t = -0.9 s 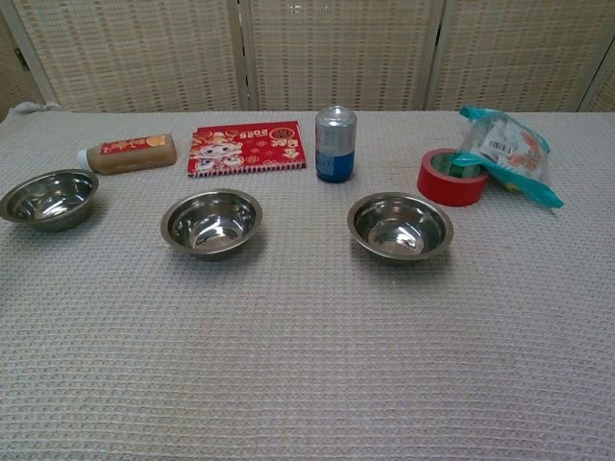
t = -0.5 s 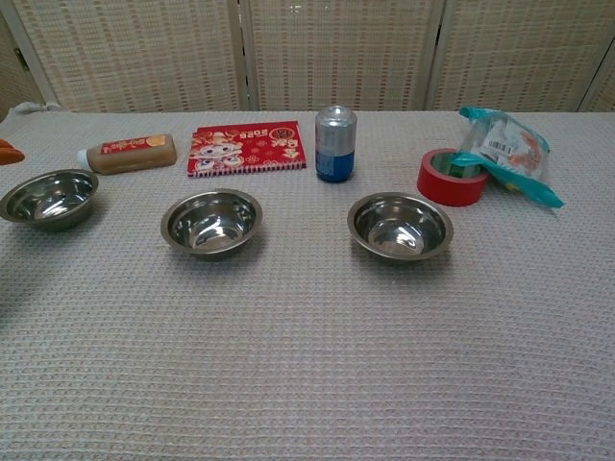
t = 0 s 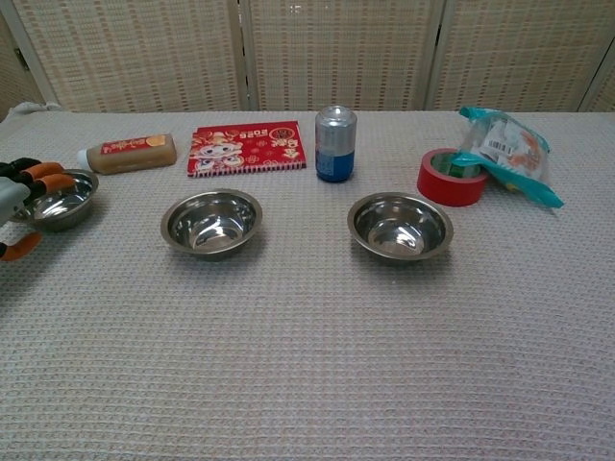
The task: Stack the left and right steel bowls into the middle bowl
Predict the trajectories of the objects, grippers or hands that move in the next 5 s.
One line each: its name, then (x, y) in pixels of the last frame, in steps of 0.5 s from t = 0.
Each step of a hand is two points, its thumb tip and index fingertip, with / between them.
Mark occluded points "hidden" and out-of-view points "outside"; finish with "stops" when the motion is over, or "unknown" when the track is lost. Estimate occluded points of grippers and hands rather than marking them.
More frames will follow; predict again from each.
steel bowl: (50, 200) (50, 200) (52, 172) (145, 144) (215, 213) (212, 224) stops
steel bowl: (400, 228) (400, 228) (400, 228) (400, 228) (400, 228) (400, 228) (400, 228) (382, 222) (291, 192) (236, 197) (216, 217)
left robot hand: (39, 235)/(75, 182) (35, 230)/(42, 217) (36, 196)/(37, 186) (126, 180)/(126, 170) (186, 242)/(198, 220) (175, 247)/(222, 173) outside outside outside outside outside
right robot hand: outside outside outside outside outside outside (484, 257)/(449, 197) (388, 266)/(373, 241) (315, 216)/(306, 197) (266, 213)/(257, 200) (289, 236)/(257, 171)

